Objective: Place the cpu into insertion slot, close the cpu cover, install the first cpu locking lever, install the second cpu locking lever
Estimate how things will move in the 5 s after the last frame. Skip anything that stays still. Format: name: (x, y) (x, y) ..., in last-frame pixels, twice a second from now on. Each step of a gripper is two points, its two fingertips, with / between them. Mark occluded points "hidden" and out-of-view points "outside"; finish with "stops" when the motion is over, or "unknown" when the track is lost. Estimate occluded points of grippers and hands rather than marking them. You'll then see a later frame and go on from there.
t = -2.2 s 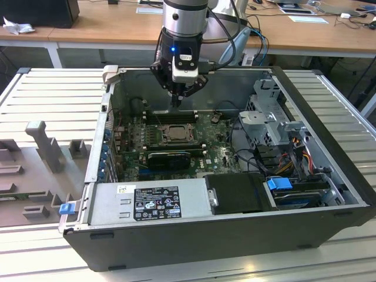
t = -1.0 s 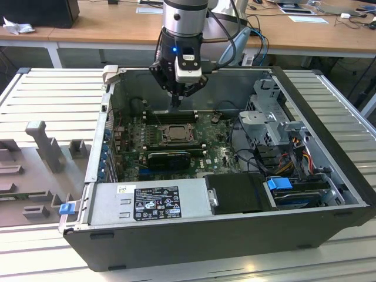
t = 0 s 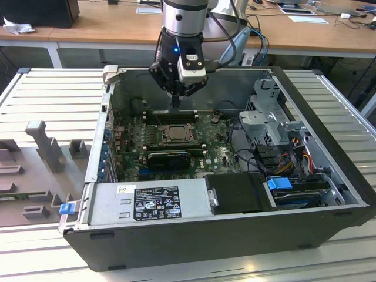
gripper: (176, 107)/(175, 107) (175, 107)/(175, 107) (176, 108)/(176, 108) (177, 109)/(177, 109) (176, 109)/(176, 109) (169, 109)/(168, 109) (158, 111)/(158, 111) (149, 117)/(149, 117) (147, 116)/(147, 116) (146, 115)/(146, 115) (146, 113)/(146, 113)

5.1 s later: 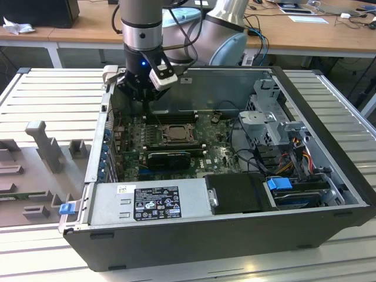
first metal CPU locking lever: (156, 118) (161, 118) (165, 118) (168, 118) (171, 119) (173, 120) stops
gripper: (146, 112)/(146, 112) (150, 111)/(150, 111) (158, 111)/(158, 111) (165, 111)/(165, 111) (168, 112)/(167, 112) (168, 111)/(168, 111) (172, 115)/(172, 115) (173, 116)/(173, 116) (175, 117)/(175, 117) (178, 117)/(178, 117) (180, 118)/(180, 118)

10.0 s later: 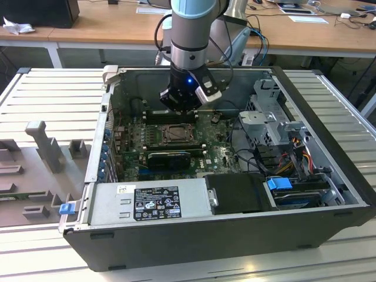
gripper: (183, 121)/(183, 121) (183, 123)/(183, 123) (183, 125)/(183, 125) (183, 126)/(183, 126) (184, 123)/(184, 123) (184, 128)/(184, 128) (185, 131)/(185, 131) (185, 135)/(185, 135) (182, 135)/(182, 135) (176, 136)/(175, 136) (172, 137)/(172, 137)

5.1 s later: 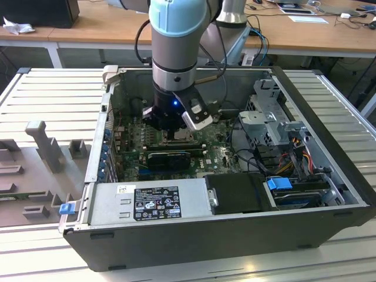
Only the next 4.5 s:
gripper: (171, 138)/(171, 138) (169, 139)/(169, 139) (168, 141)/(168, 141) (165, 141)/(165, 141) stops

